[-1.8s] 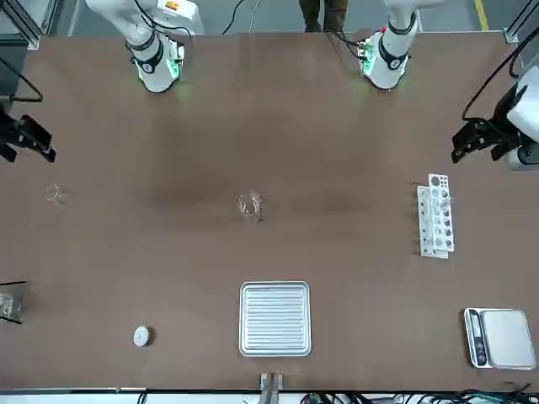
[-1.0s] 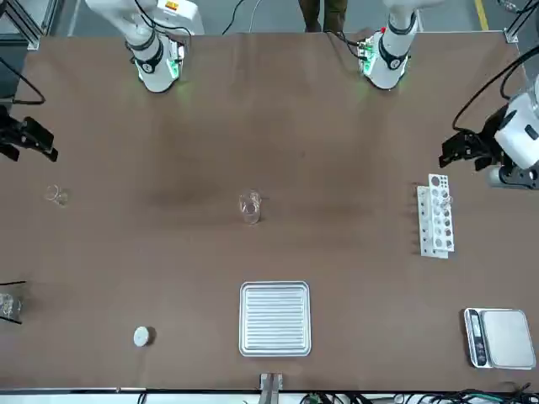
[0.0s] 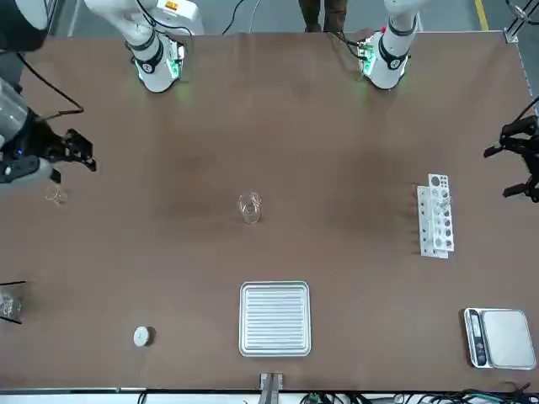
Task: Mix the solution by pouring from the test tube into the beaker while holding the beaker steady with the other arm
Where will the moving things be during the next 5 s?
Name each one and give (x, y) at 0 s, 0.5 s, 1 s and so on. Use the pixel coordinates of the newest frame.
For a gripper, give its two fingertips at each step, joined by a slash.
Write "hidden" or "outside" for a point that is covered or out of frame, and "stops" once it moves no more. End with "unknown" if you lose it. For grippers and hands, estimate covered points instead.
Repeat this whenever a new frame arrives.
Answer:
left gripper: (95, 170)/(60, 182) (126, 181)/(100, 203) (156, 192)/(141, 224) (185, 203)/(177, 239) (204, 208)/(197, 242) (217, 205)/(212, 238) (227, 203)/(221, 235) (235, 201)/(229, 232) (241, 198)/(235, 229) (244, 194)/(239, 226) (245, 192)/(240, 224)
right gripper: (484, 156)/(504, 195) (486, 163)/(500, 203) (487, 171)/(497, 210) (477, 182)/(483, 218) (457, 190)/(462, 223) (447, 195)/(452, 226) (442, 198)/(446, 223) (438, 200)/(440, 219) (435, 200)/(437, 216) (434, 202)/(435, 213) (435, 202)/(436, 211)

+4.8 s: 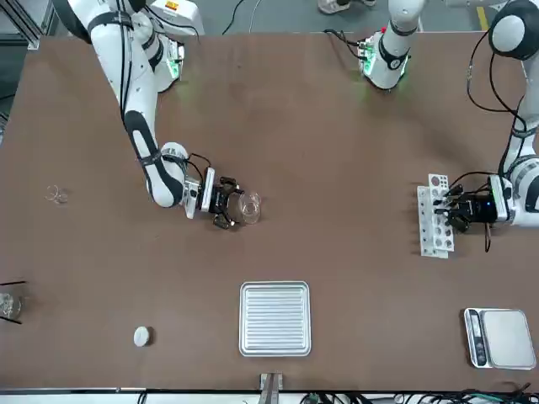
glass test tube: (443, 205) (446, 204) (450, 203) (453, 200) (455, 198) (454, 197) (454, 197) (453, 196) (444, 195) (431, 196) (397, 204)
right gripper: (434, 203)/(435, 211) (436, 201)/(437, 210) (438, 199)/(440, 208) (441, 197)/(442, 206) (443, 194)/(444, 203) (444, 193)/(444, 201) (445, 191)/(445, 199) (446, 189)/(446, 198) (440, 188)/(439, 196) (428, 188)/(427, 198) (390, 198)/(388, 209)

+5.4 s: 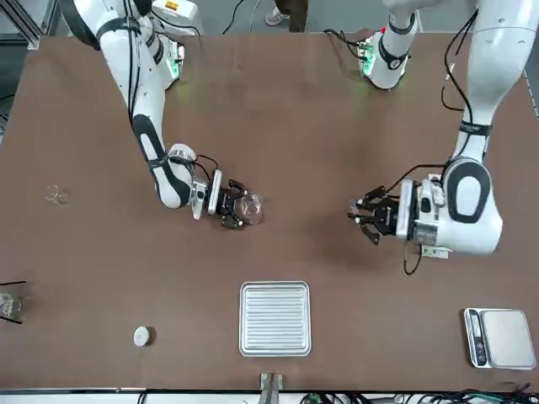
glass test tube: (355, 207) (326, 211) (305, 212) (291, 209) (278, 206) (274, 206) (275, 208) (278, 209) (282, 210) (280, 205) (281, 209)
right gripper: (351, 204)/(347, 215) (324, 208)/(322, 219) (303, 208)/(302, 219) (289, 204)/(288, 214) (275, 199)/(274, 209) (271, 200)/(271, 210) (270, 202)/(271, 212) (270, 202)/(271, 214) stops

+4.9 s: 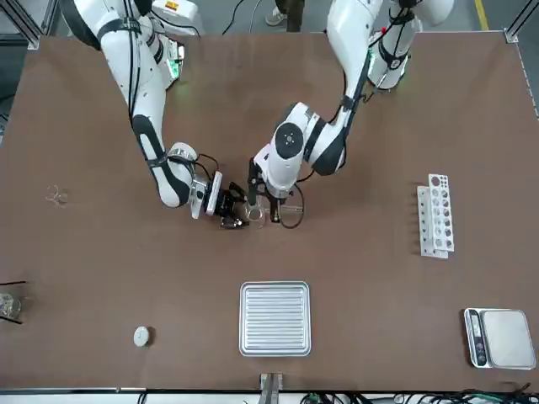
glass test tube: (280, 208) (285, 211) (282, 209) (284, 210) (284, 212) (284, 212) (283, 212) (282, 211) (282, 211) (288, 216) (319, 237)
right gripper: (273, 203)/(275, 215) (273, 205)/(274, 217) (270, 204)/(270, 215) (271, 205)/(271, 215) (271, 206)/(271, 217) (271, 206)/(271, 217) (270, 206)/(270, 217) (269, 205)/(269, 216) (268, 205)/(268, 216) (274, 210)/(274, 221) (304, 232)/(306, 242)

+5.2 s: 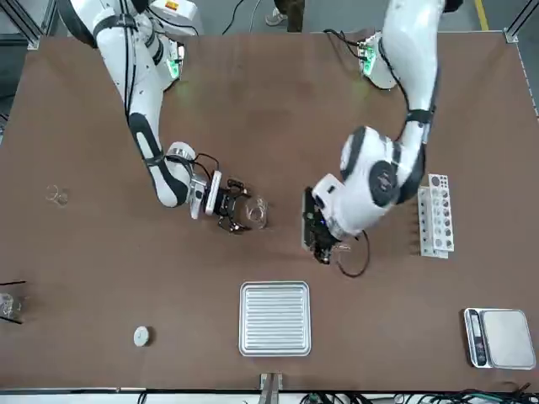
glass test tube: (331, 246) (365, 235) (409, 212) (431, 198) (444, 192) (451, 192) (448, 194) (448, 196) (449, 198) stops
left gripper: (252, 197)/(251, 229) (248, 200)/(241, 231) (236, 201)/(226, 233) (223, 202)/(214, 234) (208, 214)/(196, 247) (192, 234)/(174, 266) (174, 251)/(148, 268) (149, 240)/(120, 246) (130, 225)/(97, 229) (111, 210)/(75, 212) (95, 190)/(58, 190)
right gripper: (317, 241)/(318, 251) (353, 231)/(352, 241) (401, 202)/(398, 212) (424, 185)/(423, 193) (440, 178)/(439, 185) (450, 178)/(450, 185) (448, 181)/(449, 189) (447, 183)/(448, 191) (447, 186)/(447, 194) (446, 189)/(446, 197) (444, 192)/(445, 201)

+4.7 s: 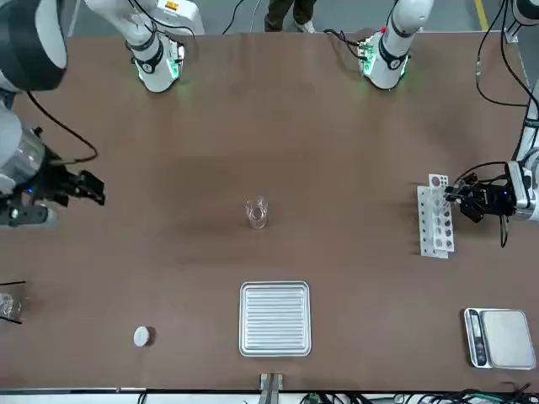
left gripper: (104, 204)/(67, 205) (90, 180)/(52, 180) (76, 157)/(37, 155) (72, 150)/(34, 147) (74, 153)/(37, 150) (73, 155)/(36, 152) (72, 157)/(35, 154) (71, 159)/(34, 156) stops
right gripper: (446, 190)/(446, 199) (444, 193)/(444, 202) (442, 196)/(443, 205) (440, 198)/(440, 207) (438, 200)/(439, 208) (437, 201)/(438, 210) (436, 202)/(436, 211) (436, 203)/(437, 213) (436, 204)/(437, 213) (436, 201)/(438, 217) (447, 196)/(452, 223)

